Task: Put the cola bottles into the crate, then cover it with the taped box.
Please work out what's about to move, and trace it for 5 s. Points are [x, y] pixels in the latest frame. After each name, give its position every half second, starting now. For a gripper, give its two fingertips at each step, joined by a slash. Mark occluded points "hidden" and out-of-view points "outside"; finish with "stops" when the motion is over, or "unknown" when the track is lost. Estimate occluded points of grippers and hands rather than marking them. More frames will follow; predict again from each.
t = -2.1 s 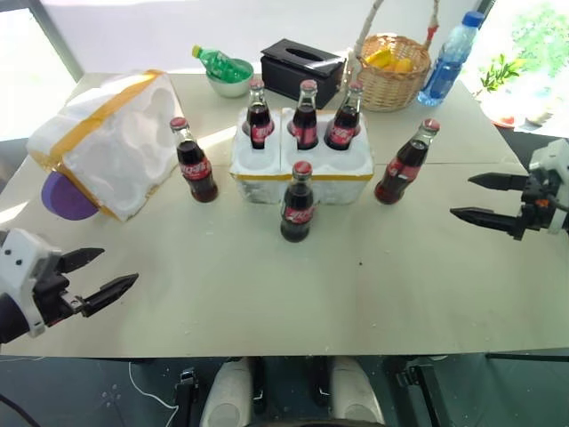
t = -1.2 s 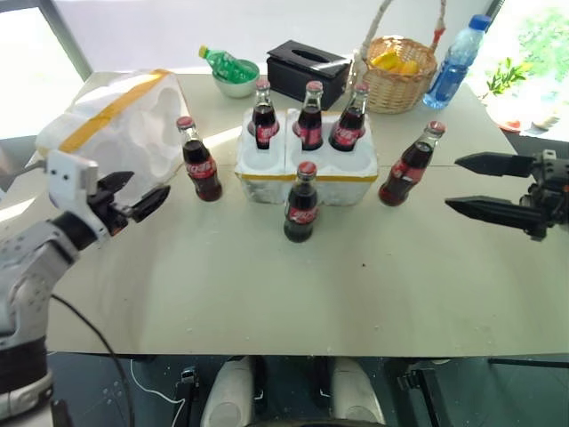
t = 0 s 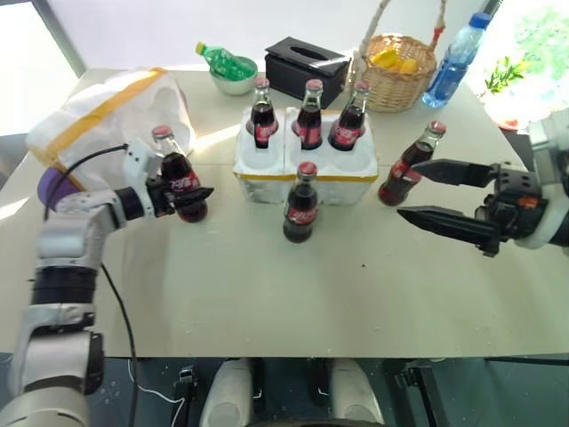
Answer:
glass cola bottle: [180, 176] [232, 100] [260, 122] [262, 141] [255, 144] stops
glass cola bottle: [299, 205] [299, 205] [299, 205] [299, 205] [299, 205] [299, 205] [305, 171] [316, 107] [313, 131] [305, 144] [304, 145]
left gripper: [187, 173]/[214, 189] [244, 105]/[273, 120] [268, 126]/[289, 141] [253, 132]/[275, 158] [206, 147]/[223, 180] [218, 174]/[233, 212] [218, 176]/[235, 213] [217, 162]/[237, 198] [232, 160]/[251, 199] [262, 157]/[279, 199] [273, 151]/[288, 194]
right gripper: [410, 167]/[397, 210] [403, 171]/[385, 210] [397, 174]/[376, 210] [384, 179]/[363, 215] [361, 186]/[342, 218] [311, 191]/[291, 217] [292, 164]/[273, 181] [307, 102]/[285, 118] [341, 130]/[312, 148] [405, 165]/[369, 179] [412, 164]/[383, 175]

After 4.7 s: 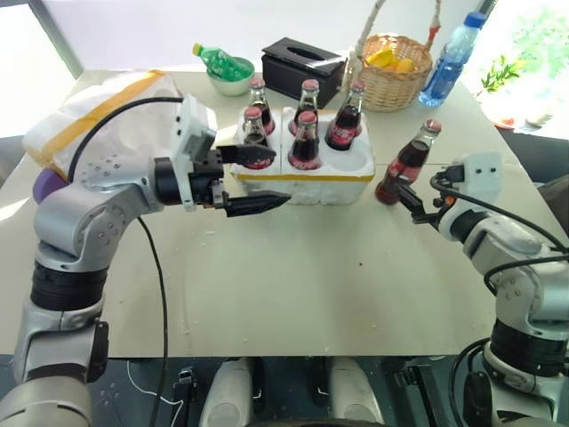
glass cola bottle: [405, 165] [403, 163] [375, 132] [355, 123] [350, 139] [350, 146] [350, 146] [350, 146] [350, 146] [350, 146] hidden
white foam box with yellow tape: [108, 143] [108, 143] [108, 143] [108, 143] [108, 143] [108, 143] [108, 143] [111, 141] [121, 74] [258, 66] [315, 85]
left gripper: [276, 154]/[292, 197] [270, 149]/[286, 192] [259, 151]/[277, 193] [245, 153]/[266, 193] [163, 164]/[189, 202] [62, 175]/[95, 209] [26, 177]/[55, 203] [75, 188]/[84, 199] [82, 123]/[88, 134] [182, 73]/[184, 87] [229, 61]/[226, 85]
right gripper: [432, 176]/[396, 184] [399, 157]/[375, 168] [368, 133]/[342, 146] [348, 127]/[322, 143] [377, 129]/[350, 153] [397, 134]/[374, 168] [376, 157]/[369, 201] [381, 163]/[372, 207] [408, 168]/[393, 209] [411, 169]/[392, 207] [413, 168]/[391, 204]

